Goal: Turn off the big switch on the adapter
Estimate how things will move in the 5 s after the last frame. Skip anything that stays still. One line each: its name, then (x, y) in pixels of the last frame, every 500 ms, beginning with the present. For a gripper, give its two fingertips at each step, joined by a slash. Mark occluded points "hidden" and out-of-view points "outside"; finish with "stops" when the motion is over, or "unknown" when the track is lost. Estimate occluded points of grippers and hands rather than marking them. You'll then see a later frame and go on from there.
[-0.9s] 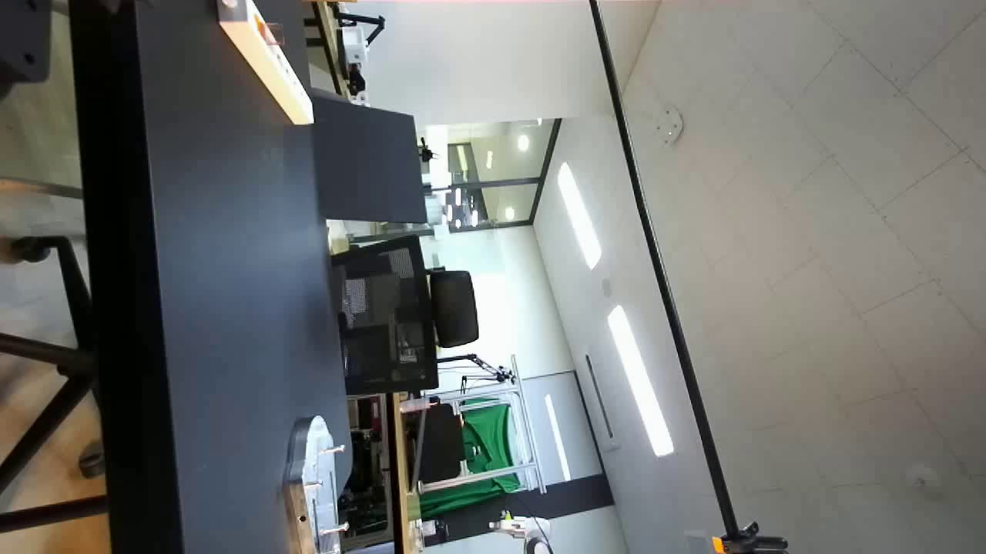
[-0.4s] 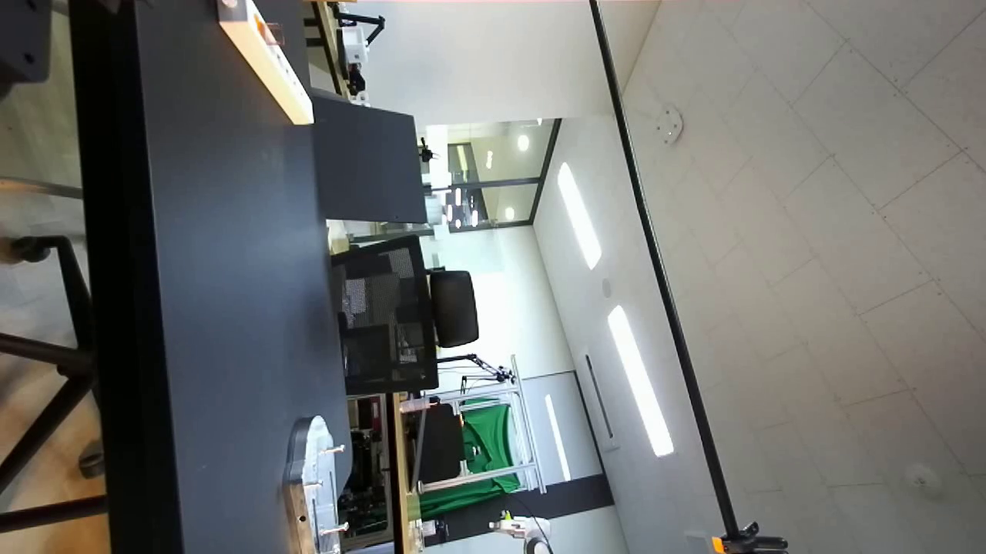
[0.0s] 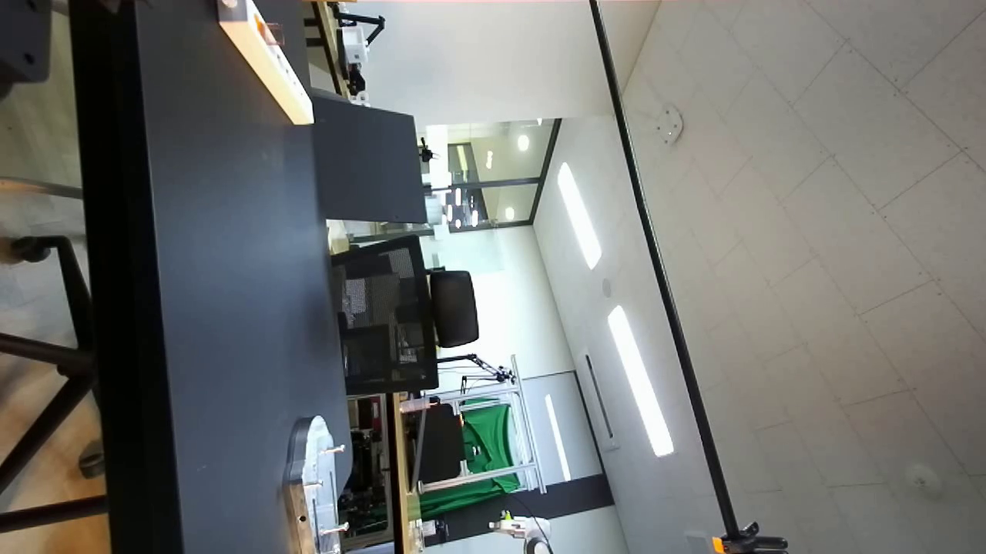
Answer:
black robot gripper: outside (453, 32)/(453, 29) (442, 39)/(442, 35) (420, 51)/(420, 47) (419, 52)/(419, 48) (399, 44)/(399, 39) (358, 29)/(358, 26) (322, 14)/(322, 11) (308, 8)/(308, 5) (307, 8)/(307, 5) (299, 9)/(299, 6)

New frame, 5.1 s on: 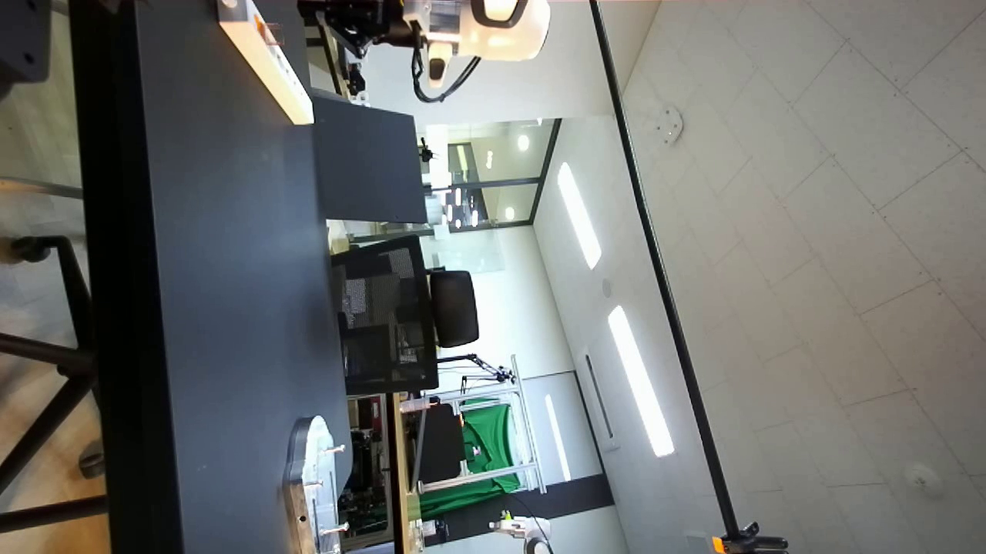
black robot gripper: (297, 9)/(297, 6) (280, 18)/(280, 15) (272, 14)/(272, 11) (263, 17)/(265, 14) (260, 23)/(261, 20) (254, 22)/(256, 19) (254, 25)/(256, 22) (254, 26)/(256, 23) (263, 27)/(264, 24) (278, 29)/(280, 26) (322, 35)/(319, 15)

